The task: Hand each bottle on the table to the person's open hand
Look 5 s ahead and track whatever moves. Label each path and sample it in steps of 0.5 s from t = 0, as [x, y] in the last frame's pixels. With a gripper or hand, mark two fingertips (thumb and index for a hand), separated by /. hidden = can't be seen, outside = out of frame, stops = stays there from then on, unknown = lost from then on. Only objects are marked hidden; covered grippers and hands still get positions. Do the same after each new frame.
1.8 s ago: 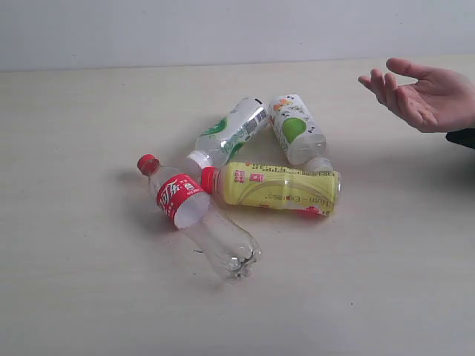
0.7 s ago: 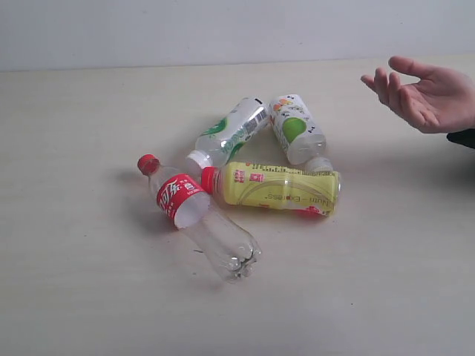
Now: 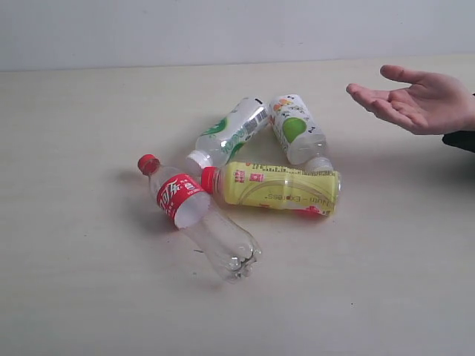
robot's right gripper: outside outside outside [375, 35]/[380, 33] [246, 131]/[270, 121] [165, 216]/[209, 185] [178, 232]/[219, 199] [184, 251]/[224, 218] [177, 245]/[218, 215] [173, 241]/[215, 211] [171, 252]/[217, 219]

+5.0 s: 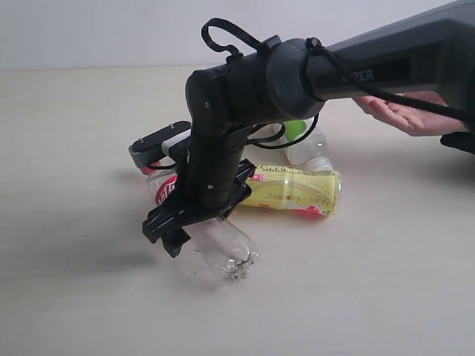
clear cola bottle with red label: [199, 220] [180, 195] [161, 169] [217, 128] [331, 88] [384, 86] [393, 105] [402, 125] [397, 127] [396, 124] [400, 115]
person's hand: [380, 76]/[347, 90] [380, 76]/[347, 90] [379, 75]/[347, 90] [379, 74]/[344, 95] [378, 78]/[339, 104] [378, 79]/[334, 107] [381, 78]/[330, 106] [383, 77]/[327, 105] [385, 71]/[331, 102] [385, 66]/[337, 98] [383, 62]/[345, 90]
robot's right gripper: [171, 252]/[217, 219] [180, 247]/[210, 226] [156, 229]/[186, 212] [204, 148]/[235, 135] [308, 101]/[339, 93] [381, 112]/[415, 105] [389, 127]/[423, 122] [378, 143]/[410, 138] [372, 142]/[412, 135] [368, 141]/[415, 134] [375, 59]/[425, 51]

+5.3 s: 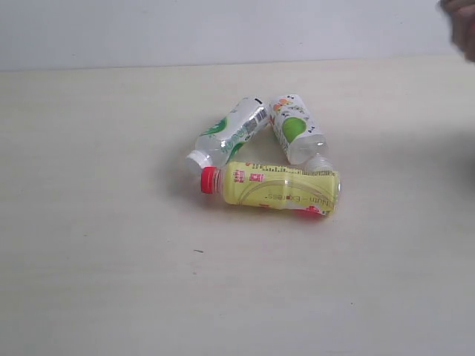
person's hand: [442, 3]/[454, 39] outside outside [366, 61]/[326, 73] [366, 68]/[322, 86] [368, 57]/[325, 68] [365, 60]/[317, 73] [364, 70]/[309, 89] [367, 71]/[309, 98] [371, 66]/[314, 95] [373, 60]/[318, 89]
robot's right gripper: outside outside [454, 62]/[454, 62] outside outside outside outside [408, 107]/[408, 107] [322, 141]/[322, 141] [317, 153]/[317, 153] [266, 122]/[266, 122]

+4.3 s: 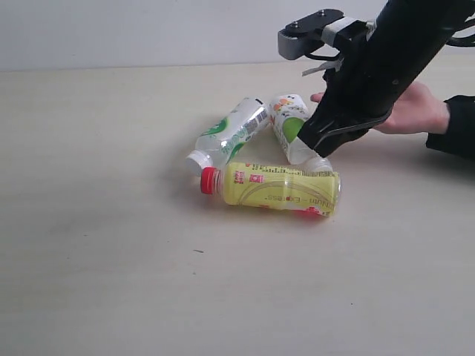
person's hand: [370, 68]/[312, 97] [372, 63]/[316, 91] [374, 57]/[320, 86] [376, 52]/[324, 80] [380, 47]/[330, 71] [377, 55]/[327, 76] [374, 63]/[325, 82] [379, 62]/[330, 80] [379, 62]/[331, 80] [380, 62]/[332, 80] [375, 63]/[328, 82]
robot's right gripper: [320, 151]/[320, 151] [287, 146]/[287, 146] [267, 128]/[267, 128] [261, 146]/[270, 126] [264, 190]/[272, 152] [258, 199]/[265, 157] [257, 213]/[263, 173] [256, 216]/[263, 177] [255, 214]/[262, 176] [253, 212]/[263, 178] [255, 216]/[266, 182]

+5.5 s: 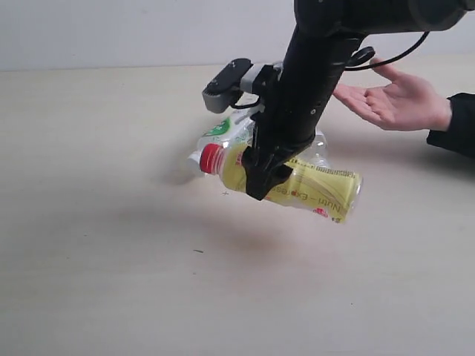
yellow bottle with red cap: [283, 181] [311, 129] [399, 118] [416, 122] [397, 132] [397, 133] [395, 133] [393, 117] hidden hidden hidden
person's hand: [371, 62]/[328, 85] [370, 64]/[327, 93] [369, 77]/[326, 99] [373, 81]/[329, 101] [380, 80]/[334, 102] [381, 80]/[335, 101] [381, 80]/[335, 101] [378, 64]/[337, 89] outside outside outside
robot's right gripper: [255, 197]/[273, 165] [268, 136]/[301, 107] [382, 93]/[430, 80] [362, 124]/[406, 119] [357, 123]/[399, 118] [356, 123]/[400, 117] [353, 120]/[406, 112] [369, 38]/[423, 28] outside outside outside

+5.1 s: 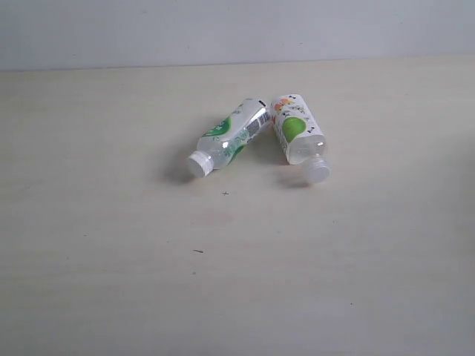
person's hand: outside outside [440, 65]/[448, 114] [413, 61]/[401, 99] [386, 57]/[354, 84] [372, 53]/[328, 73] [378, 47]/[333, 69] [378, 47]/[332, 70] [375, 52]/[330, 74] [372, 59]/[329, 79] [370, 65]/[328, 83]
robot's left gripper: outside outside outside outside outside outside outside outside outside [47, 116]/[48, 116] [138, 130]/[138, 130]

